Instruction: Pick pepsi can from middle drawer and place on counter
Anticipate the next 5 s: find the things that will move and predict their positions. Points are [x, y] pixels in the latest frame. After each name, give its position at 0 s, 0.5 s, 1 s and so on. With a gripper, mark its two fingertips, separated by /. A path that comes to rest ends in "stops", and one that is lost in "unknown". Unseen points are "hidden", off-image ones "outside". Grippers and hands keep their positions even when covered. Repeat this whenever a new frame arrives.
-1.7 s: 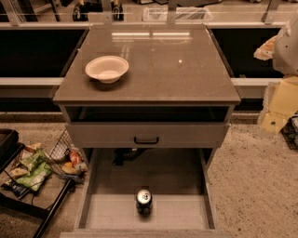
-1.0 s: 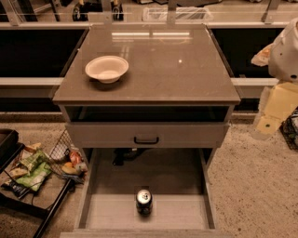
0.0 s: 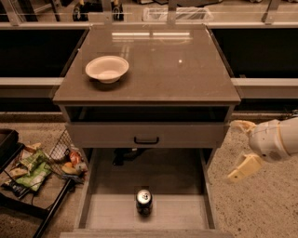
dark blue pepsi can: [144, 202] [144, 202] [144, 202] [144, 202] [144, 202] [144, 202] [144, 202] [144, 202] [156, 196] [182, 177] [225, 135]
robot gripper: [231, 124]/[226, 181] [225, 127]/[218, 182] [220, 130]/[209, 183] [205, 137]/[193, 188] [182, 148]/[172, 196] [166, 162]/[161, 210] [153, 174]/[150, 217] [141, 185]/[139, 215] [148, 182]/[147, 202] [174, 161]/[171, 178] [217, 116]/[212, 135]

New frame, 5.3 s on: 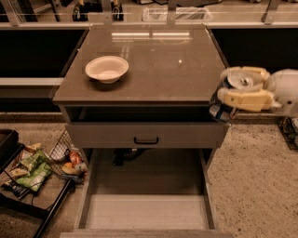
dark blue pepsi can: [230, 97] [201, 60] [168, 43] [162, 38] [156, 33] [154, 26] [161, 17] [171, 25] [177, 41] [176, 48] [174, 48]
robot gripper: [222, 75]/[219, 94] [192, 38]/[184, 55] [157, 24]/[150, 35] [152, 20]/[145, 30] [147, 15]/[140, 25] [146, 9]/[139, 17] [153, 0]/[147, 5] [165, 10]/[158, 16] [173, 26]/[164, 33] [173, 34]/[164, 40] [172, 34]/[162, 41]

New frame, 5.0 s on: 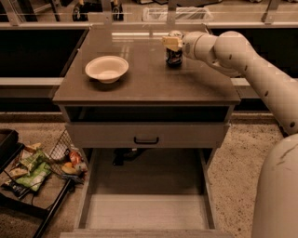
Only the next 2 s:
robot gripper: [172, 34]/[162, 41] [174, 33]/[158, 43] [176, 31]/[153, 45] [183, 28]/[155, 44] [197, 23]/[169, 37]

